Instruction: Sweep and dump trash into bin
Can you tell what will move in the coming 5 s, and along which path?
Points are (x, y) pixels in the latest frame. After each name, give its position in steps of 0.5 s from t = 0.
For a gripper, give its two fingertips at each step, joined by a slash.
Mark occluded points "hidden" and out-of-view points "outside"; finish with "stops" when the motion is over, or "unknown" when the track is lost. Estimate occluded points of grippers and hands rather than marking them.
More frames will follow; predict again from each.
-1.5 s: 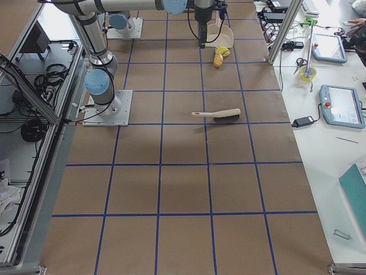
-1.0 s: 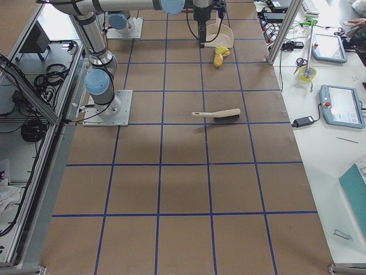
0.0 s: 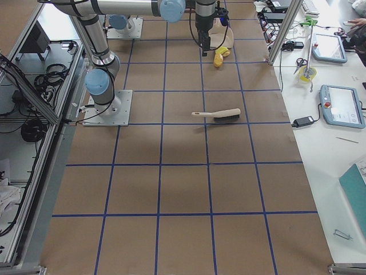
cream hand brush with black bristles: (221, 115) (221, 115) (221, 115) (221, 115) (221, 115) (221, 115) (221, 115) (221, 115) (221, 115) (223, 111) (225, 105)
robot's left gripper: outside/(201, 1) outside/(207, 6) (222, 8)/(211, 13) (224, 7)/(212, 10) (225, 8)/(213, 11) (227, 12)/(216, 14) (225, 18)/(214, 18) (223, 20)/(214, 20) stops
robot's right gripper: (201, 44)/(204, 55) (200, 70)/(205, 84) (198, 90)/(203, 104) (199, 99)/(203, 113) (202, 107)/(206, 120) (201, 110)/(204, 123) (200, 111)/(203, 123) (199, 112)/(202, 123) (200, 113)/(202, 122) (200, 115)/(201, 119) (203, 112)/(204, 116)

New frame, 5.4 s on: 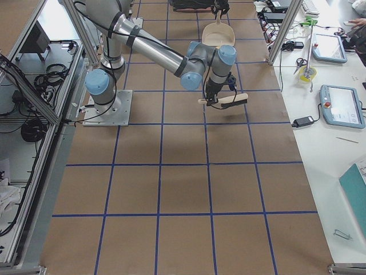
cream hand brush with black bristles: (228, 101) (224, 89) (221, 76) (217, 67) (213, 65) (212, 62) (213, 58) (215, 54) (216, 50) (216, 46) (215, 41)
yellow sponge: hidden hidden hidden (221, 50) (221, 50) (221, 49) (221, 48) (221, 46) (222, 44) (223, 39) (223, 37)
orange-yellow potato-like lump: hidden hidden hidden (218, 60) (218, 59) (218, 57) (218, 54) (217, 51) (216, 48) (215, 45) (214, 43)
small golden bread piece: hidden hidden hidden (225, 53) (225, 53) (225, 53) (226, 51) (226, 50) (226, 47) (225, 43) (225, 40)
robot's right gripper: (207, 100)/(208, 104) (206, 80)/(206, 83) (202, 66)/(201, 69) (197, 62)/(196, 65) (194, 60)/(194, 63) (193, 58)/(193, 60) (195, 54)/(194, 57) (197, 49)/(197, 52) (199, 45)/(198, 47) (200, 40)/(199, 43) (199, 35)/(198, 38)

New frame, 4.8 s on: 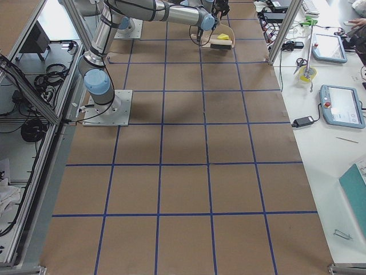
cream hand brush with black bristles: (216, 43) (215, 37) (214, 32) (215, 32) (216, 33) (217, 36) (216, 42) (216, 45) (216, 47) (216, 48) (214, 44)
robot's right gripper: (199, 37)/(198, 40) (198, 31)/(197, 34) (196, 27)/(196, 30) (197, 27)/(196, 30) (198, 26)/(197, 29) (199, 29)/(198, 32) (197, 39)/(196, 42) (198, 42)/(198, 45) (197, 45)/(197, 47) (199, 45)/(198, 47) (198, 40)/(197, 42)

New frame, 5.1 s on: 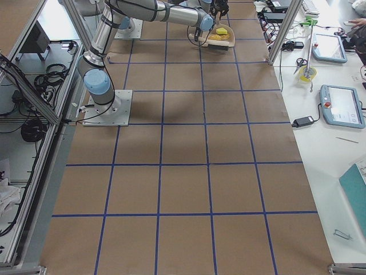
cream hand brush with black bristles: (214, 44) (213, 40) (213, 38) (216, 42) (223, 53) (230, 64) (231, 81) (230, 99) (229, 106) (229, 111) (228, 114)
beige dustpan: (218, 34) (218, 34) (218, 34) (218, 34) (222, 25) (226, 16) hidden hidden hidden hidden hidden
robot's left gripper: (219, 21)/(215, 21) (219, 21)/(215, 21) (219, 21)/(215, 21) (219, 21)/(215, 21) (220, 22)/(216, 21) (218, 15)/(214, 15) outside outside outside outside outside
robot's right gripper: (197, 39)/(196, 41) (197, 34)/(195, 36) (197, 33)/(196, 36) (199, 38)/(198, 40) (205, 45)/(204, 48) (211, 62)/(211, 65) (212, 82)/(212, 85) (210, 98)/(210, 102) (209, 106)/(209, 110) (208, 111)/(208, 115) (207, 111)/(207, 115)

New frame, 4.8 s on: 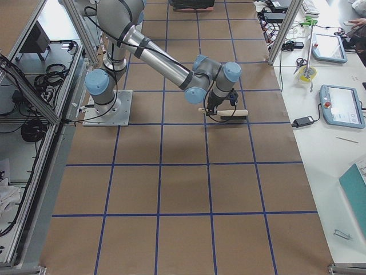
beige dustpan: hidden hidden hidden hidden hidden (225, 15) (223, 22) (221, 29) (219, 34) stops
robot's left gripper: outside outside outside outside outside (230, 1)/(225, 1) (227, 15)/(223, 15) (223, 20)/(219, 20) (221, 20)/(217, 19) (221, 21)/(215, 20) (221, 10)/(209, 10)
robot's right gripper: (207, 111)/(207, 115) (206, 112)/(207, 116) (207, 109)/(207, 117) (210, 102)/(211, 116) (211, 88)/(211, 101) (210, 60)/(211, 72) (205, 52)/(208, 63) (201, 45)/(204, 56) stops

